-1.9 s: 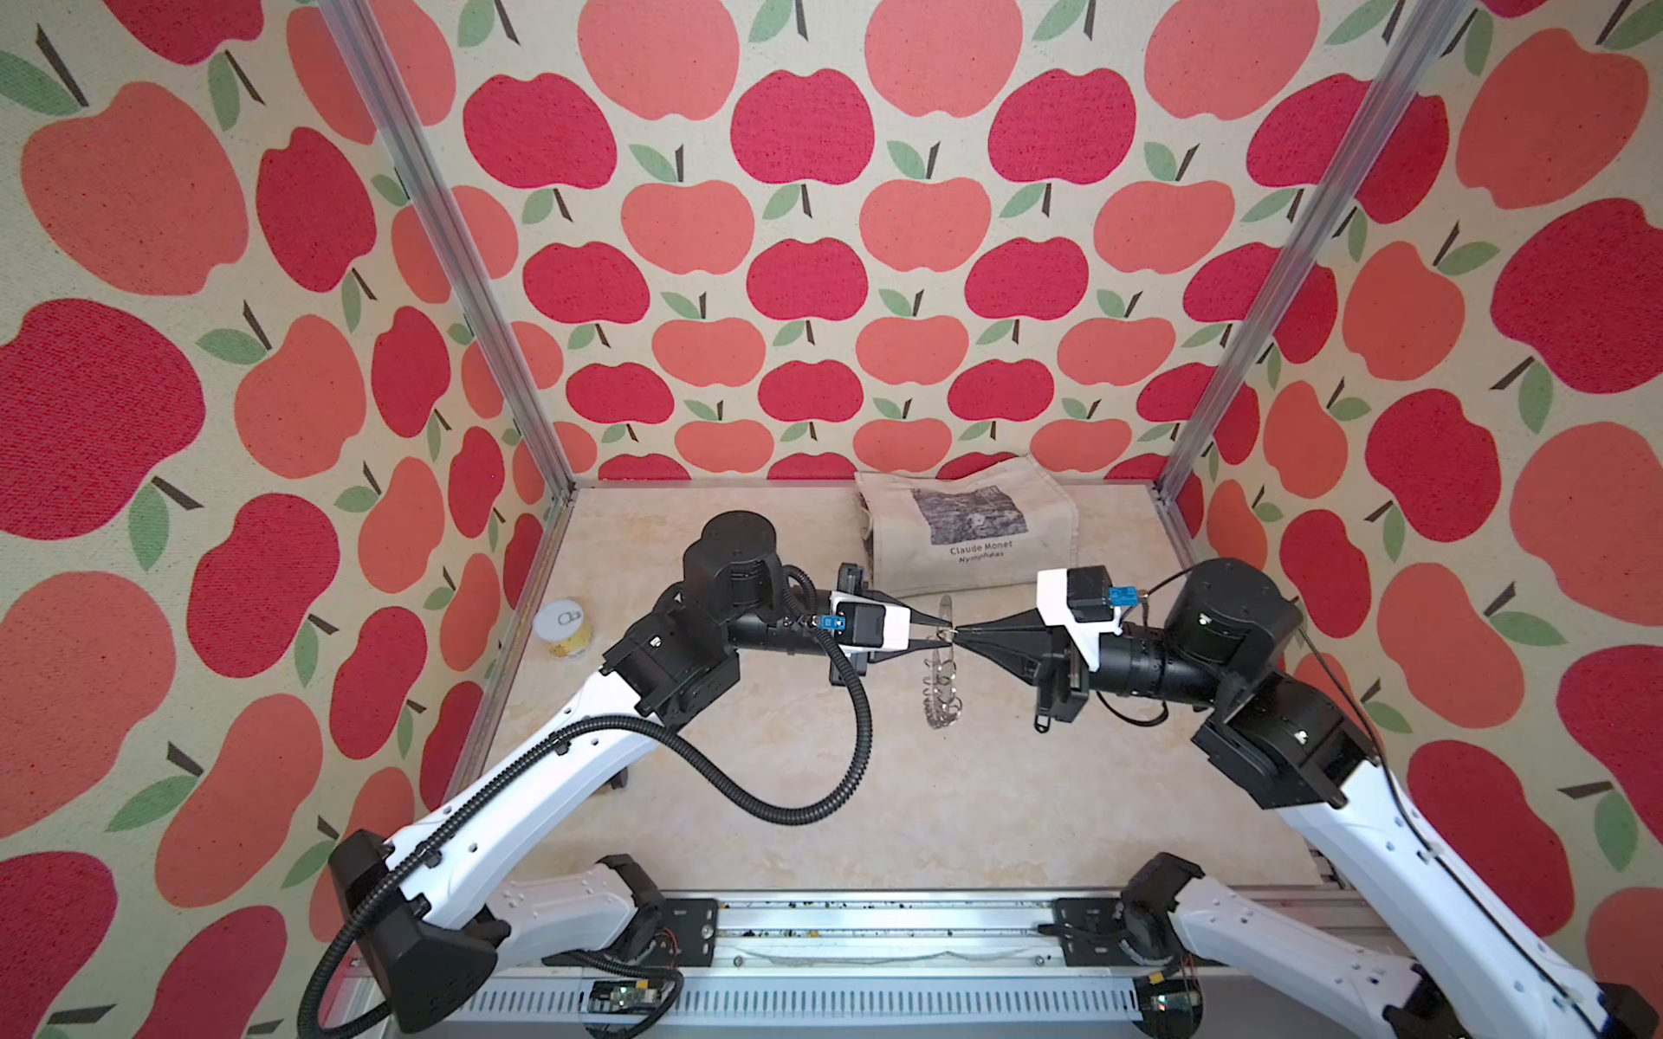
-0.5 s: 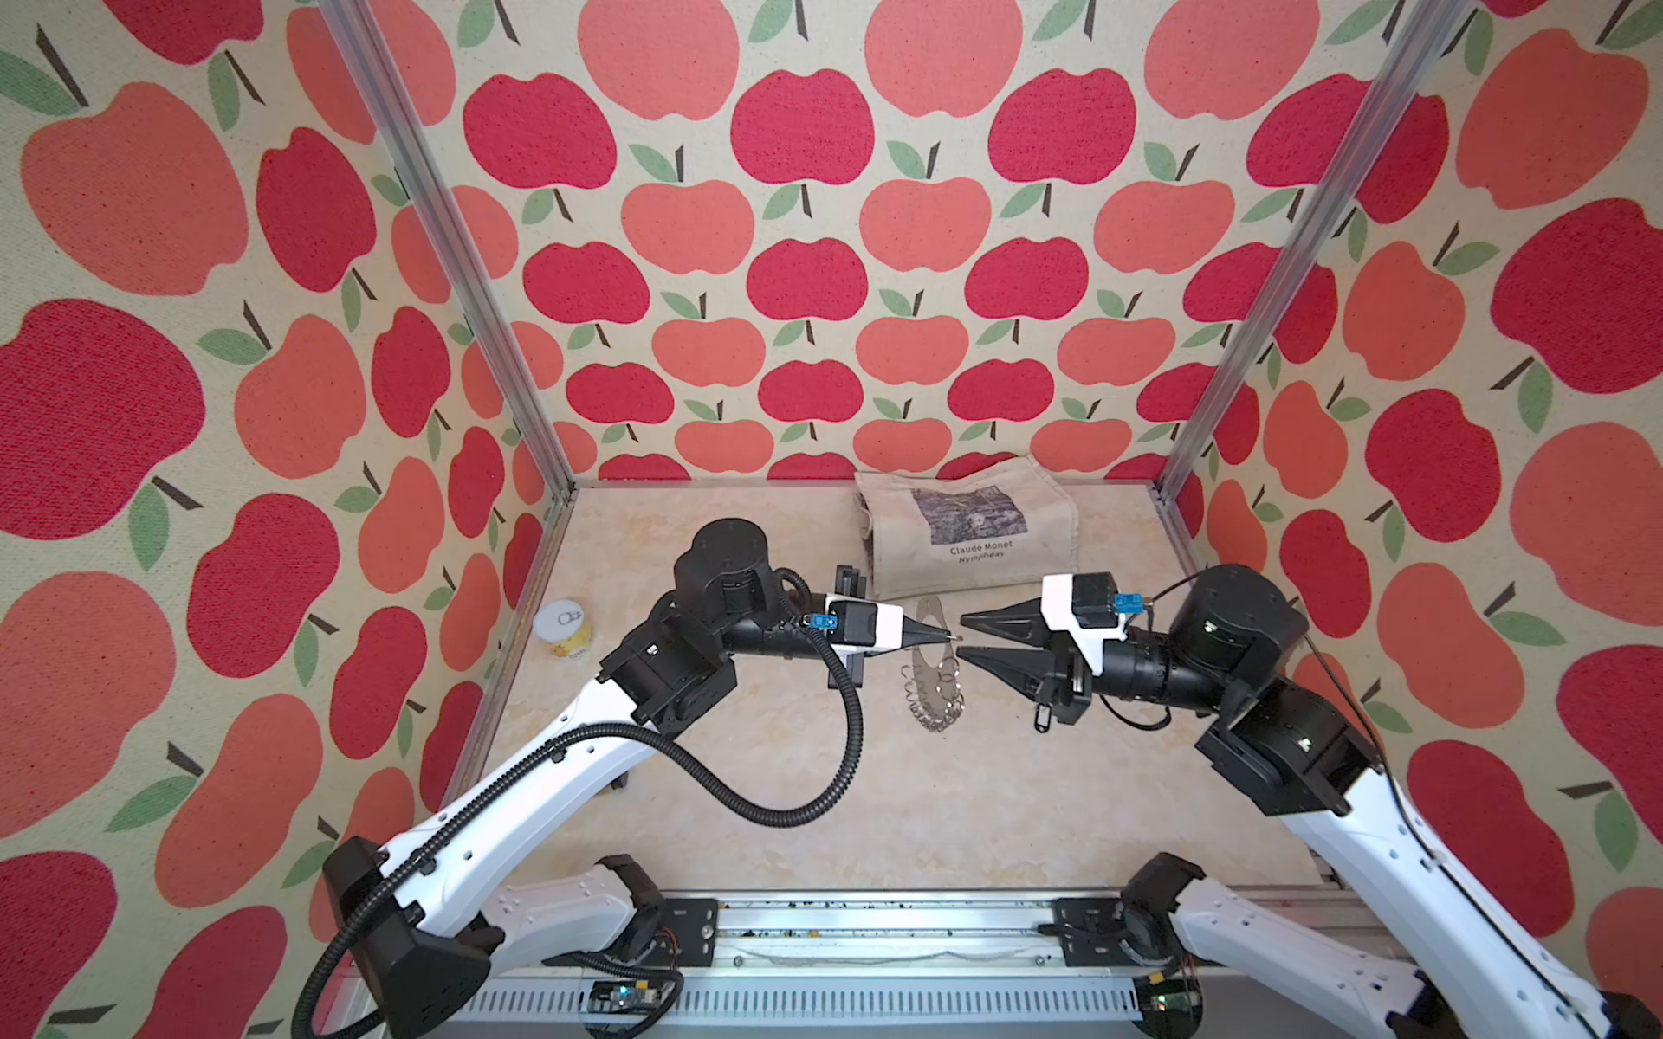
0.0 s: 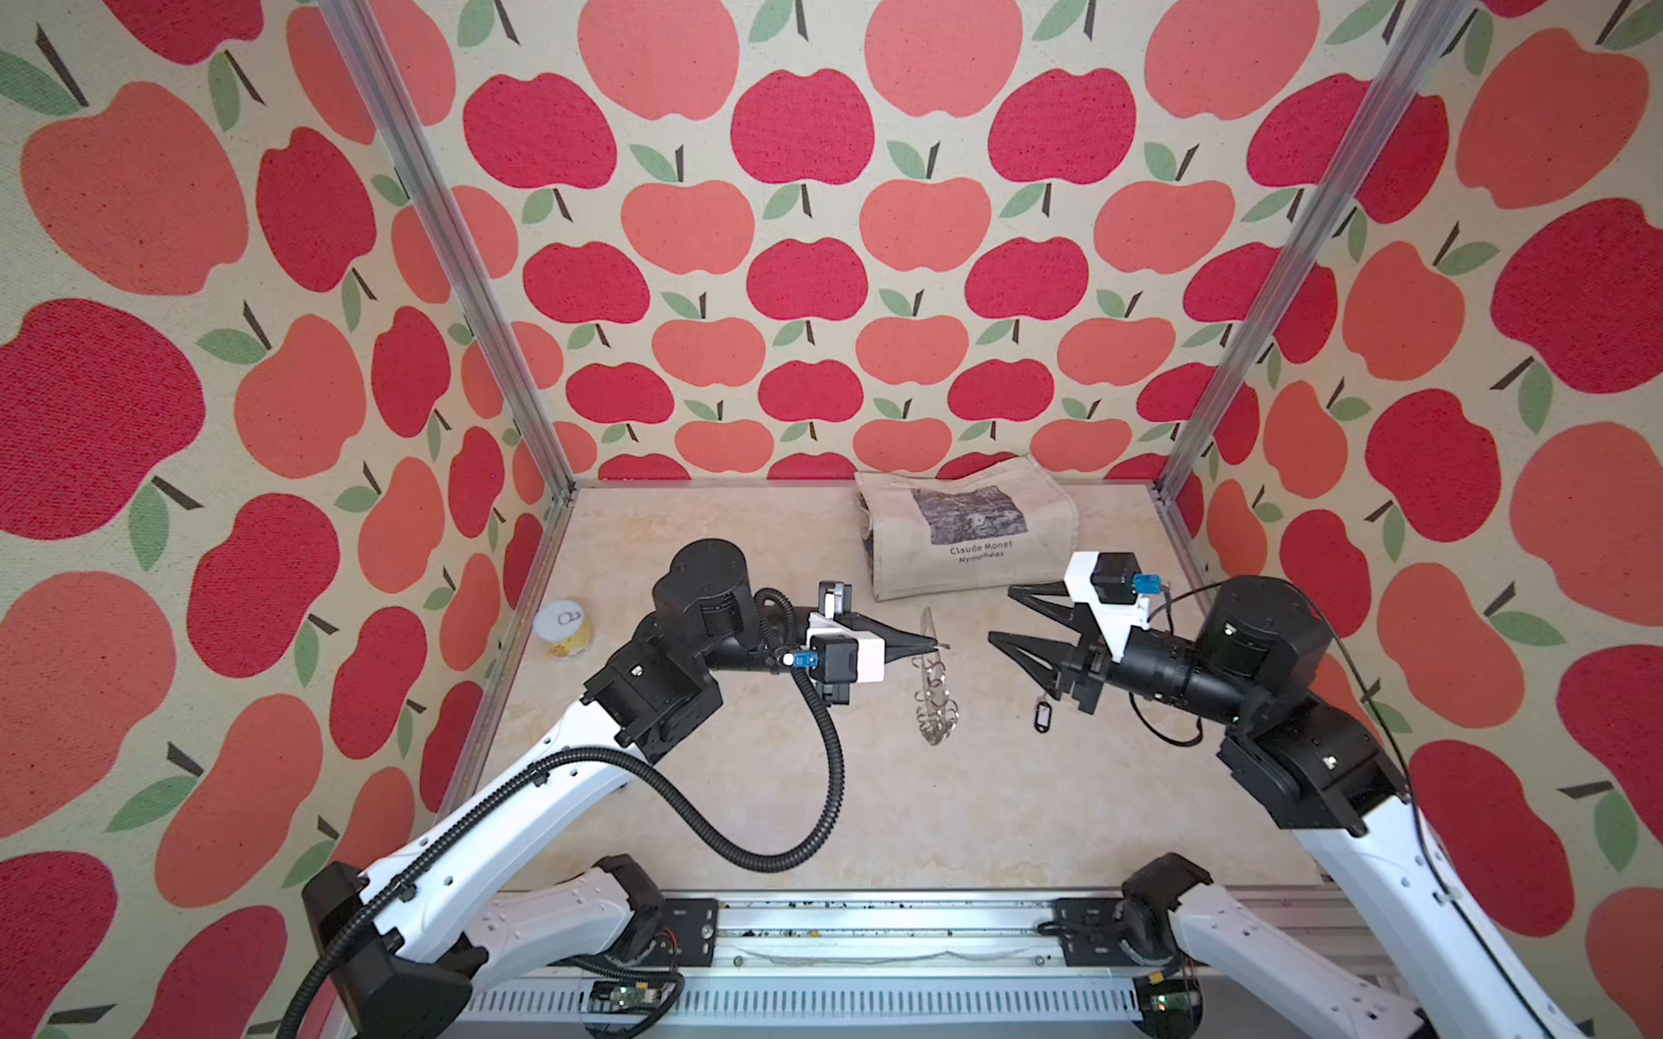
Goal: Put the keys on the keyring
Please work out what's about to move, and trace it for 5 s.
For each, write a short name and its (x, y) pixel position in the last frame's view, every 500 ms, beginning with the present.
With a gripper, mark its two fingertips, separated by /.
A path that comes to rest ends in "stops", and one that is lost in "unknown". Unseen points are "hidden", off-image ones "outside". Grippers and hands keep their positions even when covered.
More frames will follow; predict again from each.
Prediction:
metal plate with keyrings: (933, 681) (905, 703) (882, 720) (885, 712) (878, 709) (873, 707) (872, 706) (870, 701) (878, 688) stops
key with black tag: (1042, 712) (1042, 712) (1042, 712) (1017, 703) (1001, 692) (1006, 688) (1006, 689) (1006, 691) (989, 644) (976, 587) (973, 593)
robot's left gripper: (935, 642)/(934, 644) (896, 681)/(896, 682) (887, 690)/(887, 691) (887, 688)/(887, 690) (880, 677)/(881, 678) (878, 674)/(879, 675) (878, 674)/(878, 675) (876, 672)/(877, 674) (877, 662)/(877, 663) (883, 643)/(883, 645) (894, 638)/(894, 640)
robot's right gripper: (990, 633)/(1008, 592) (1006, 683)/(1037, 688) (1020, 720)/(1056, 735) (1003, 696)/(1037, 708) (1001, 690)/(1036, 691) (1013, 700)/(1028, 706) (1015, 690)/(1026, 695) (1019, 690)/(1023, 692) (1007, 624)/(1007, 625) (992, 555)/(992, 554) (1000, 574)/(999, 573)

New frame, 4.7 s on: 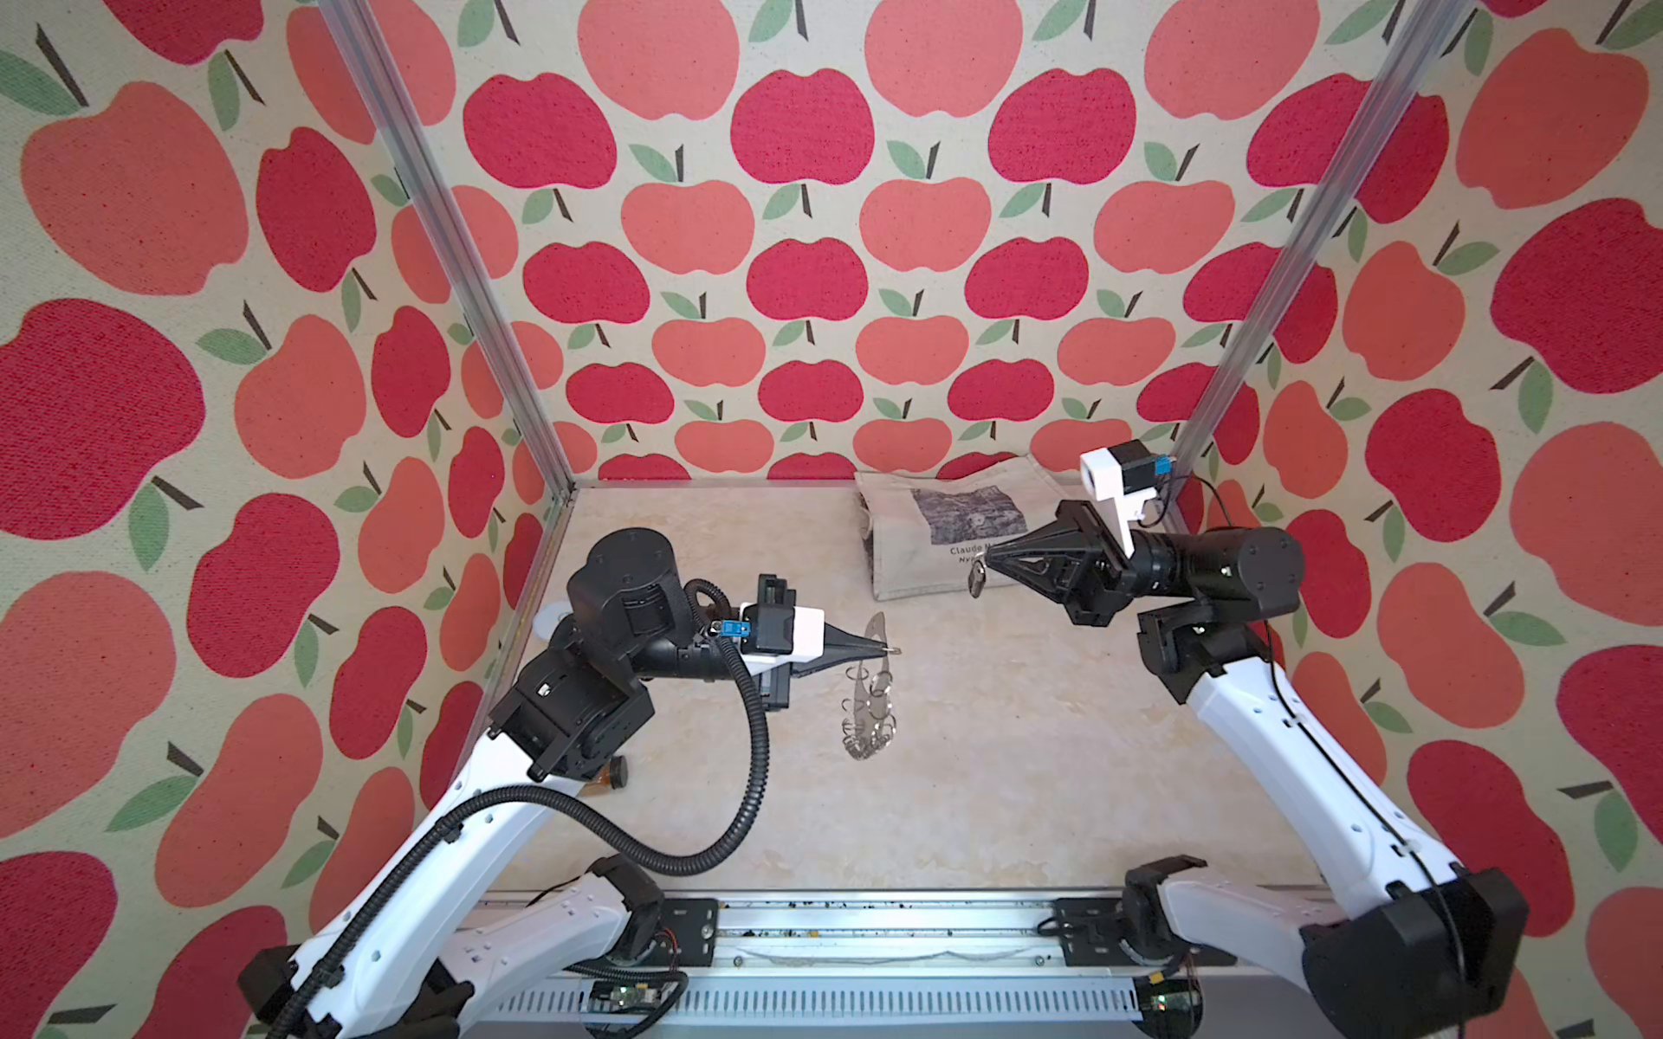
metal plate with keyrings: (870, 694) (888, 685) (906, 684) (925, 683) (920, 714) (929, 725) (934, 723) (931, 720) (921, 727) (928, 722) (935, 725)
key with black tag: (977, 574) (970, 610) (964, 645) (977, 688) (967, 694) (964, 720) stops
robot's left gripper: (884, 647)/(884, 649) (899, 632)/(899, 634) (916, 658)/(915, 660) (937, 659)/(936, 661) (934, 675)/(934, 677) (932, 689)/(932, 691) stops
robot's right gripper: (990, 557)/(990, 556) (996, 590)/(996, 588) (967, 640)/(967, 638) (988, 670)/(988, 668) (979, 685)/(979, 684) (974, 713)/(974, 711) (983, 704)/(983, 702) stops

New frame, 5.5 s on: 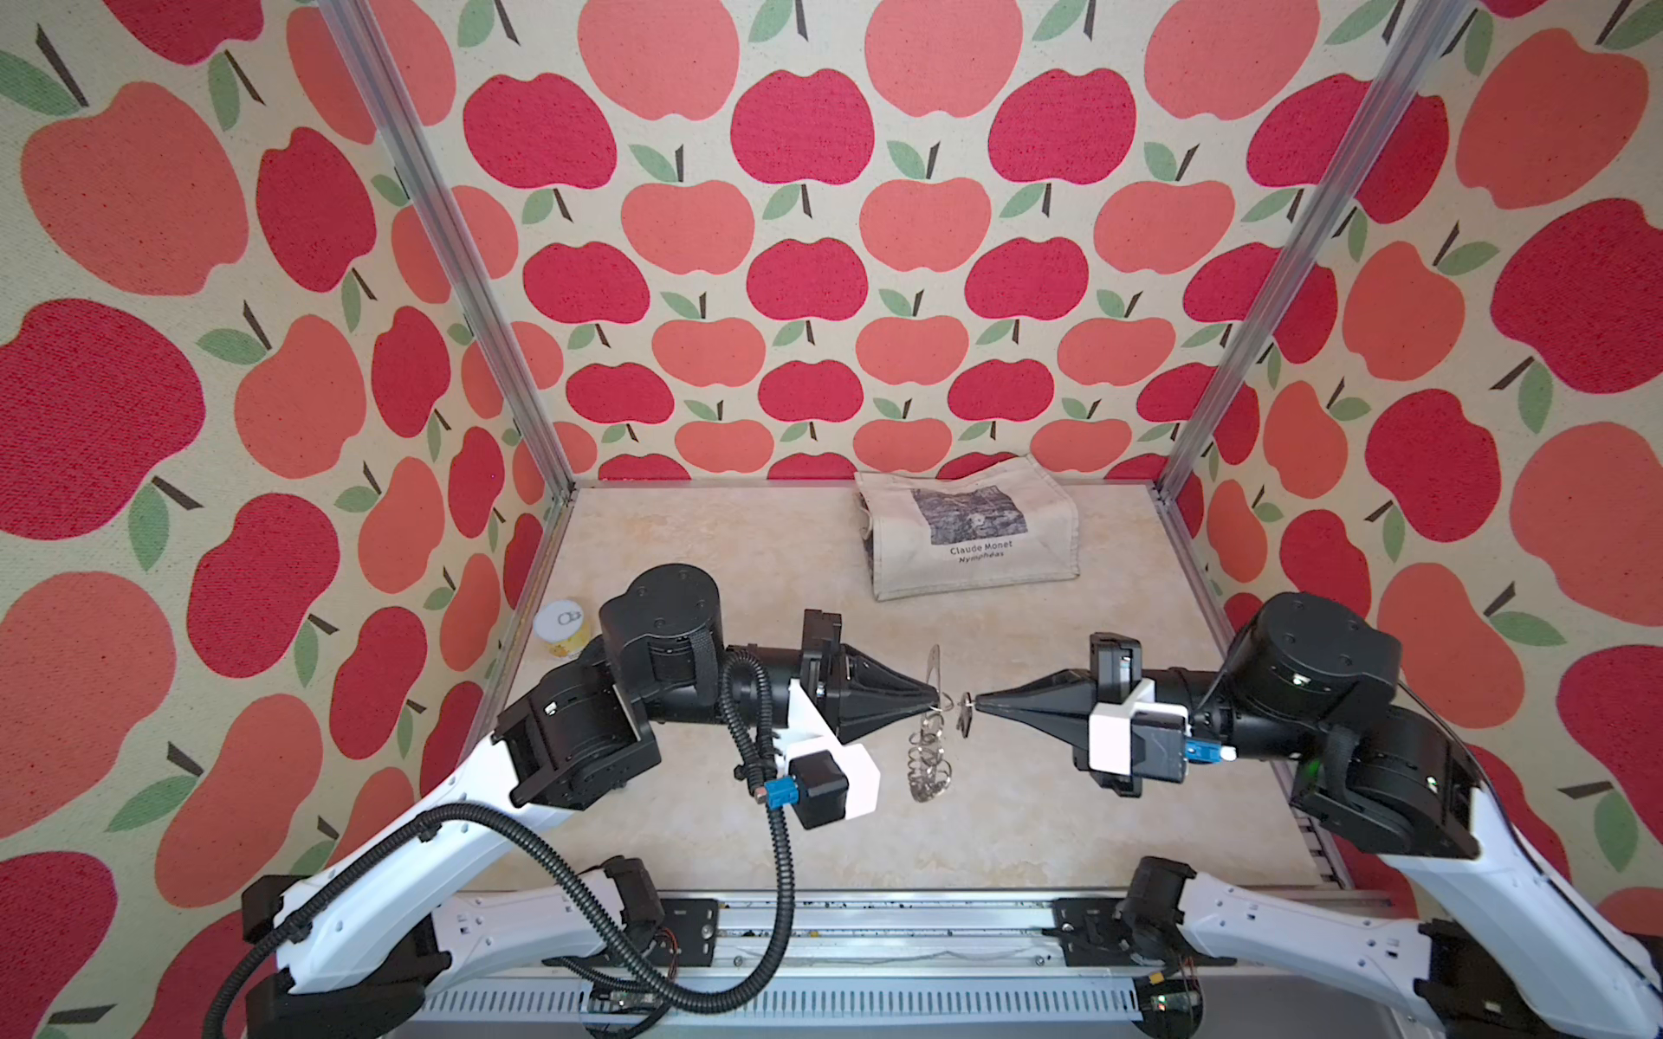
metal plate with keyrings: (930, 730) (922, 727) (925, 725) (925, 726) (933, 732) (931, 732) (926, 725) (925, 722) (929, 720) (917, 699) (914, 682)
key with black tag: (967, 712) (964, 709) (961, 709) (961, 711) (956, 712) (956, 712) (952, 704) (949, 697) (946, 692) (941, 672) (939, 655)
robot's left gripper: (935, 697)/(935, 699) (936, 698)/(935, 699) (937, 700)/(936, 701) (937, 700)/(936, 701) (937, 700)/(937, 702) (939, 702)/(938, 703) (939, 701)/(939, 702) (939, 698)/(938, 700) (939, 694)/(939, 696) (923, 668)/(923, 669) (922, 631)/(922, 633)
robot's right gripper: (977, 702)/(977, 700) (973, 701)/(973, 700) (969, 702)/(969, 700) (966, 702)/(966, 701) (963, 705)/(963, 703) (956, 703)/(956, 701) (954, 694)/(954, 692) (953, 683)/(953, 681) (952, 676)/(952, 674) (955, 676)/(961, 636) (981, 656)/(984, 633)

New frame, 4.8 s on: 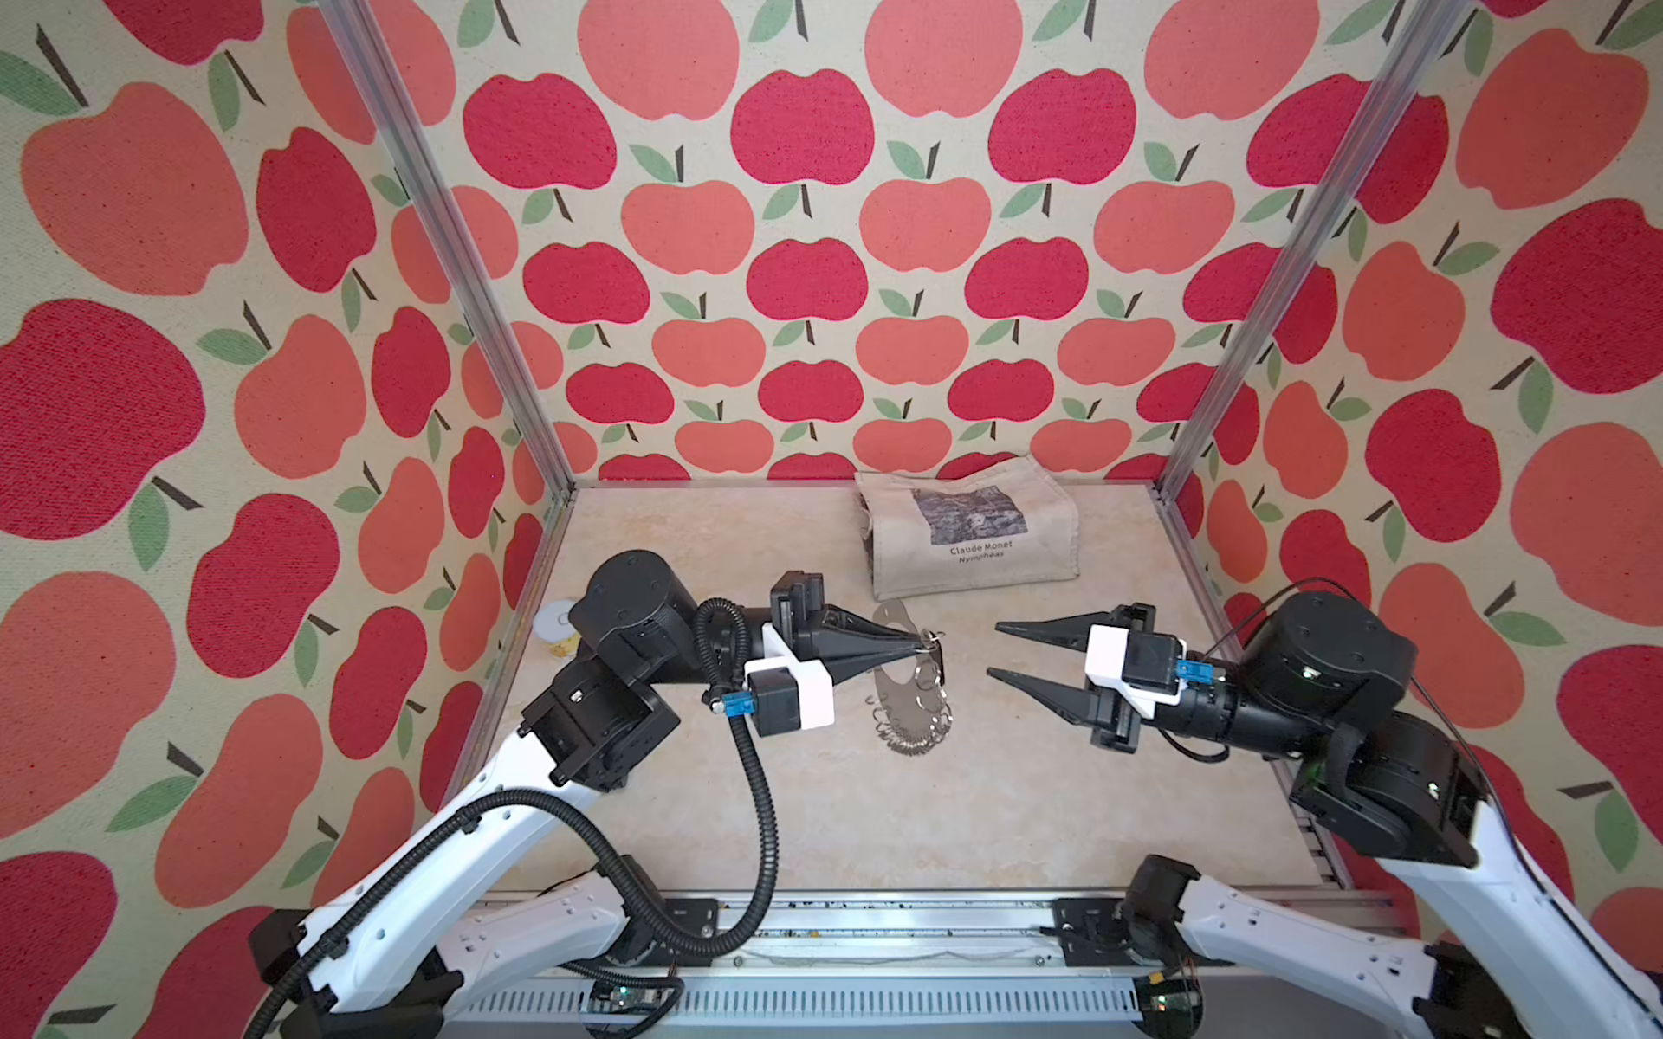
metal plate with keyrings: (907, 683) (925, 681) (920, 681) (921, 680) (919, 681) (918, 682) (927, 672) (938, 659) stops
robot's left gripper: (918, 641)/(918, 644) (930, 642)/(930, 644) (929, 645)/(929, 647) (928, 643)/(928, 645) (928, 644)/(928, 646) (928, 643)/(928, 646) (929, 621)/(928, 649) (953, 599)/(953, 632) (952, 610)/(952, 627) stops
robot's right gripper: (983, 666)/(991, 626) (971, 658)/(974, 634) (950, 663)/(952, 633) (943, 660)/(944, 635) (940, 651)/(941, 642) (940, 646)/(940, 643) (946, 627)/(947, 625) stops

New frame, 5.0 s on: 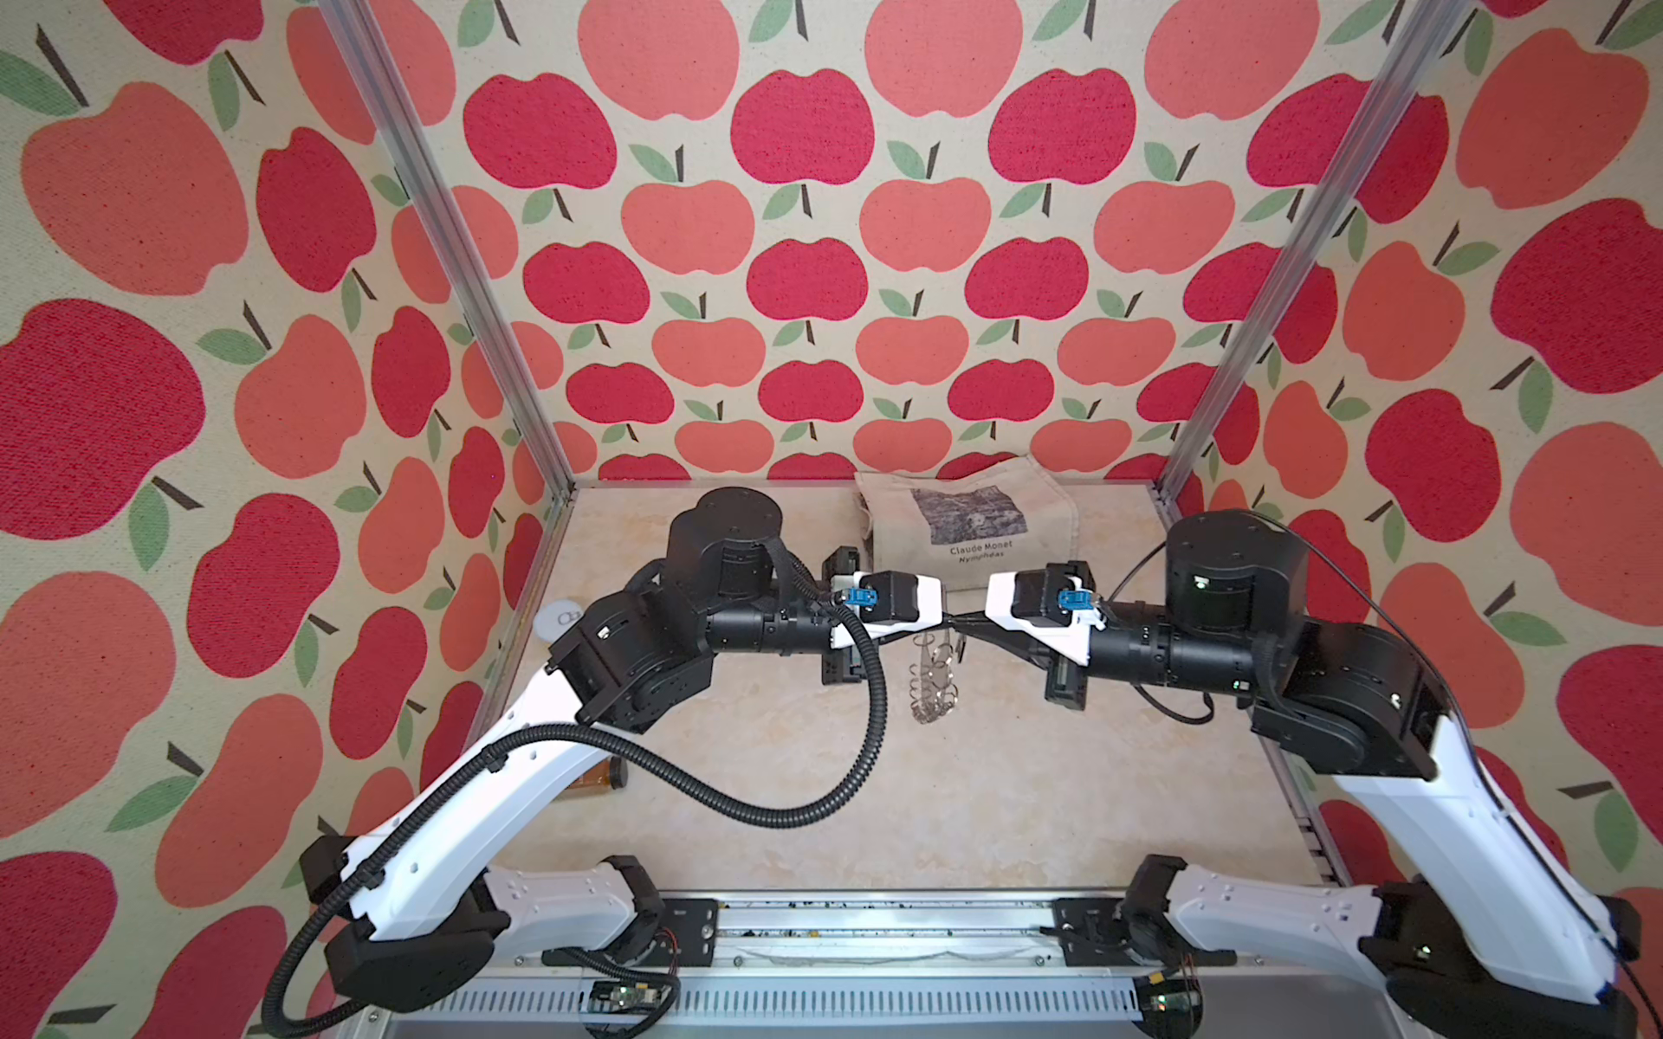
robot's left gripper: (951, 621)/(951, 623) (948, 627)/(948, 629) (949, 632)/(949, 634) (942, 627)/(942, 628) (930, 613)/(930, 615) stops
robot's right gripper: (956, 624)/(956, 622) (964, 645)/(970, 604) (960, 640)/(962, 624) (961, 633)/(962, 629) (951, 623)/(952, 620) (941, 622)/(941, 619) (930, 643)/(932, 619) (973, 645)/(982, 602) (948, 622)/(956, 583) (941, 621)/(944, 597) (935, 622)/(937, 607)

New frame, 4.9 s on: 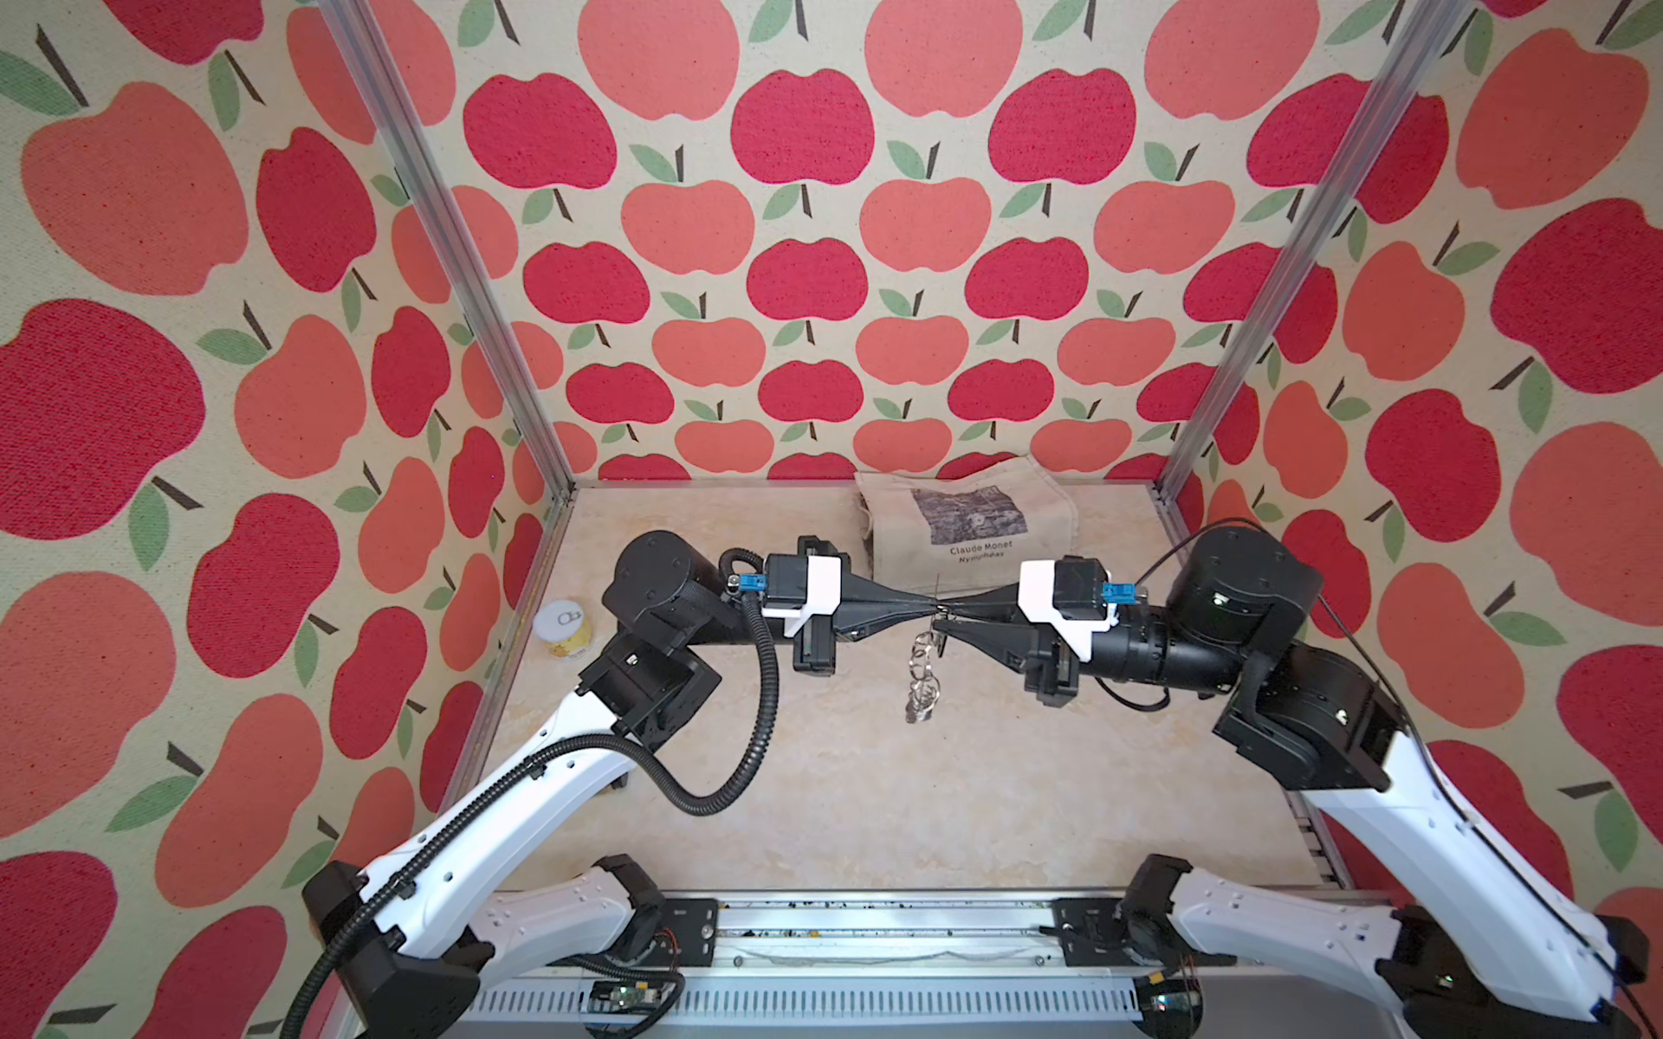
robot's left gripper: (935, 603)/(935, 605) (935, 603)/(935, 605) (927, 592)/(929, 613) (937, 594)/(943, 650) (939, 598)/(945, 640) (947, 622)/(948, 638) (947, 625)/(947, 635) (947, 634)/(947, 635) (943, 630)/(943, 631) (930, 607)/(930, 609) (933, 617)/(933, 619)
robot's right gripper: (935, 623)/(937, 606) (936, 614)/(937, 611) (938, 617)/(939, 615) (944, 631)/(945, 629) stops

